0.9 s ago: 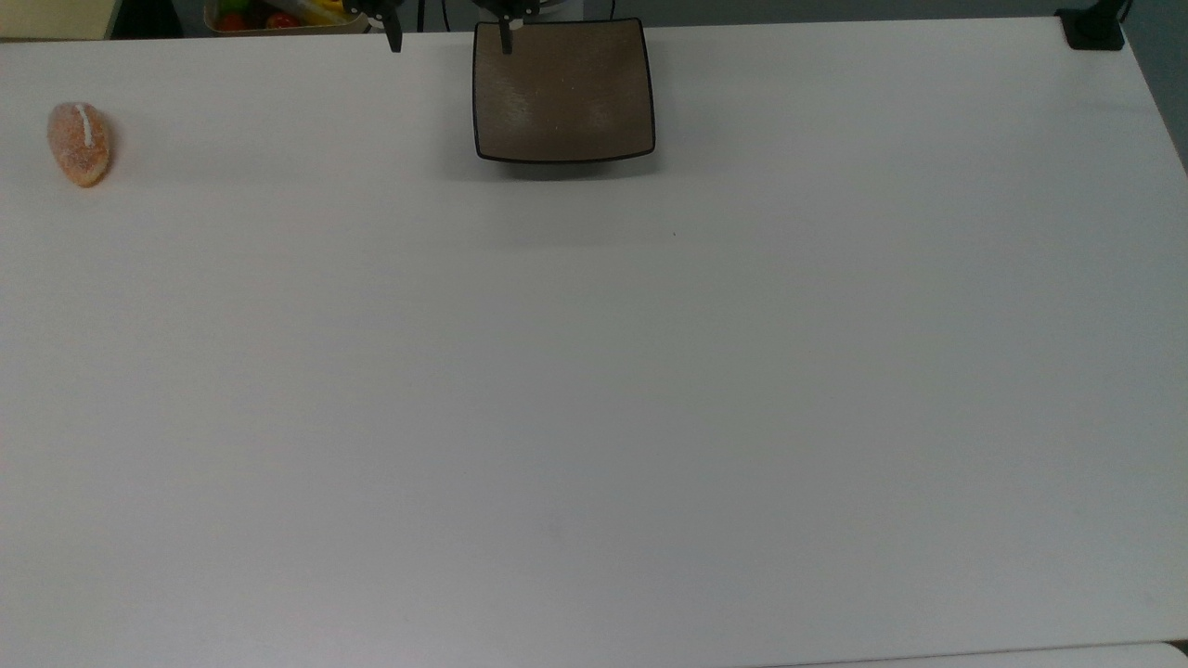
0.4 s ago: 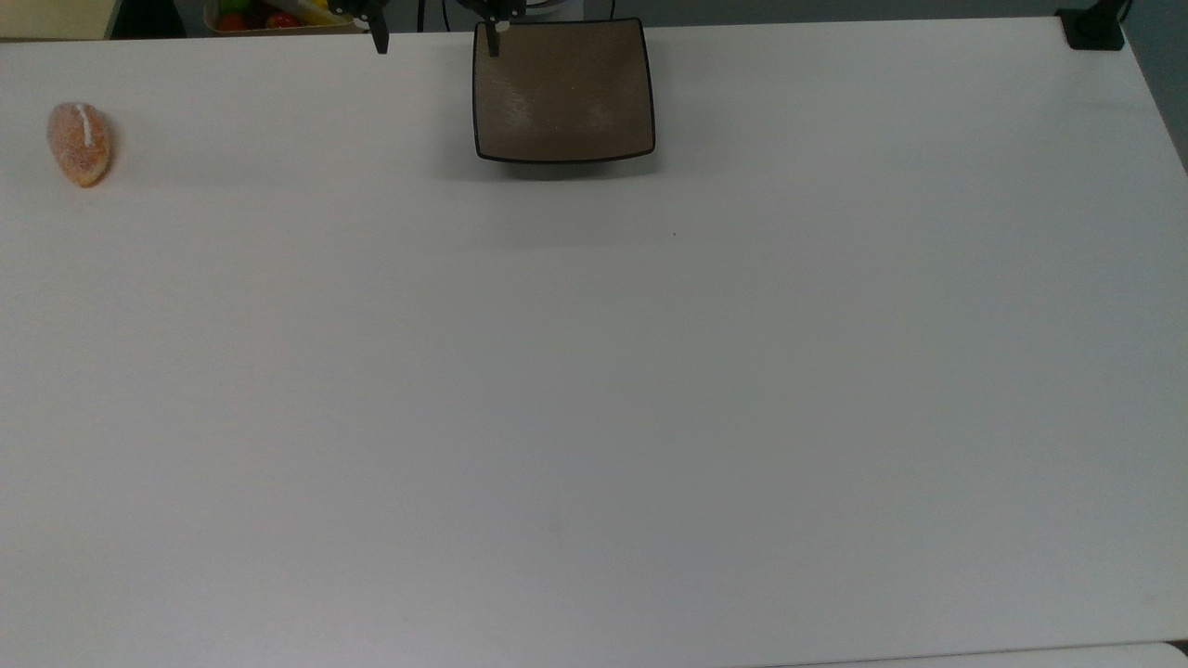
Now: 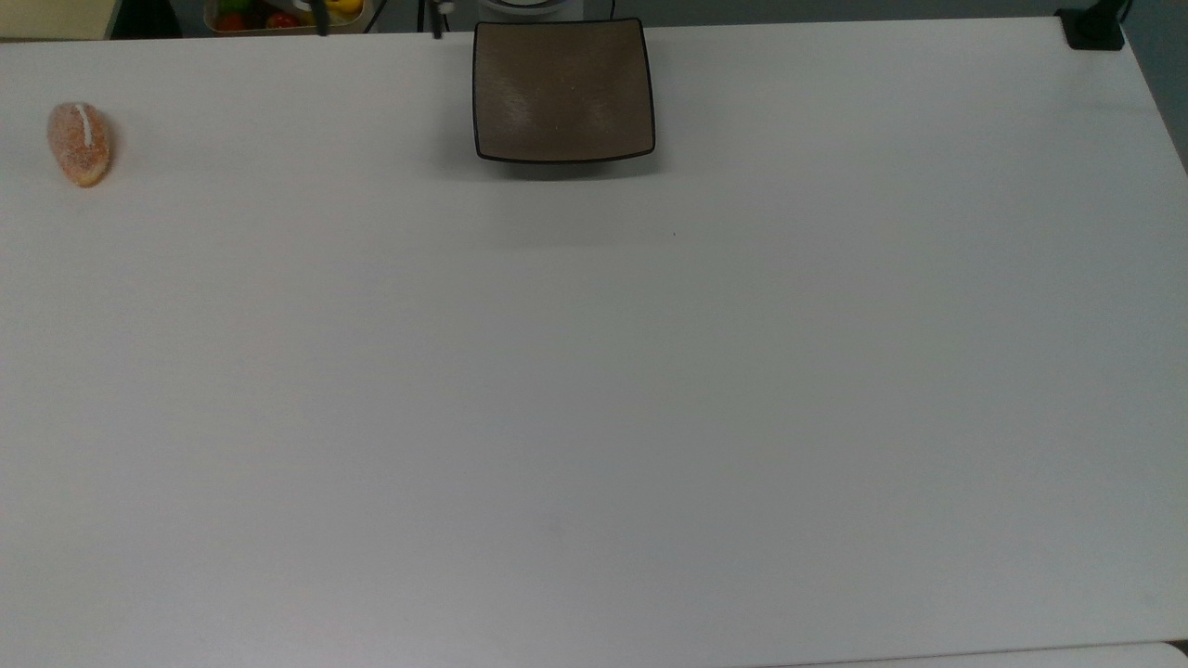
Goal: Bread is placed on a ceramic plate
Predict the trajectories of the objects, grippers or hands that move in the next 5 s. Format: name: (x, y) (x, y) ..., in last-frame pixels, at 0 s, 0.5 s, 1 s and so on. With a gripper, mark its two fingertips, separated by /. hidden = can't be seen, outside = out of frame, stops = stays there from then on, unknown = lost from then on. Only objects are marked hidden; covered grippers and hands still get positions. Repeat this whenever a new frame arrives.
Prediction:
oval bread roll: (80, 143) (80, 143) (80, 143) (80, 143) (80, 143) (80, 142) (68, 137) (161, 157) (294, 143) (424, 96) (519, 70)
gripper: (337, 37)/(435, 35) (150, 30)/(251, 33) (49, 59)/(141, 64) (65, 113)/(147, 113) (78, 138)/(156, 138) (91, 160)/(154, 159) (90, 159)/(126, 160) (161, 158)/(199, 160) (303, 160)/(343, 160) (416, 98)/(456, 92) (509, 67)/(545, 56)

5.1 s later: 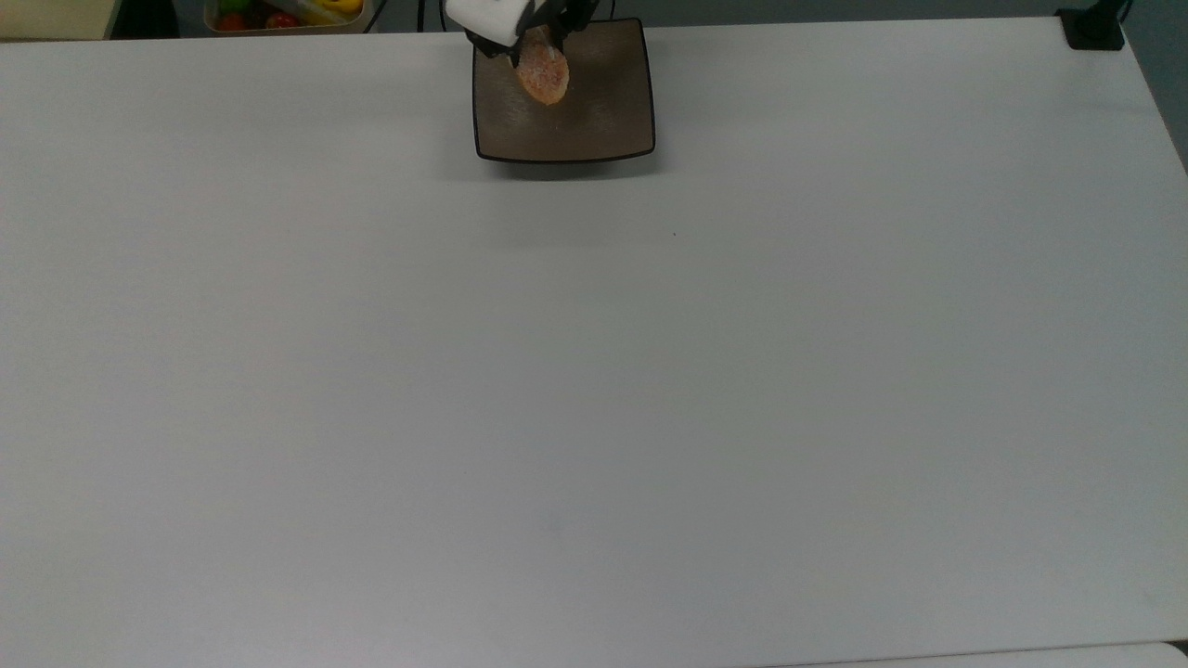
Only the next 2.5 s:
oval bread roll: (538, 65) (570, 92) stops
gripper: (522, 67)/(558, 55) (553, 97)/(598, 78) (541, 104)/(609, 75) (460, 81)/(547, 71) (395, 70)/(490, 72) (398, 55)/(492, 58)

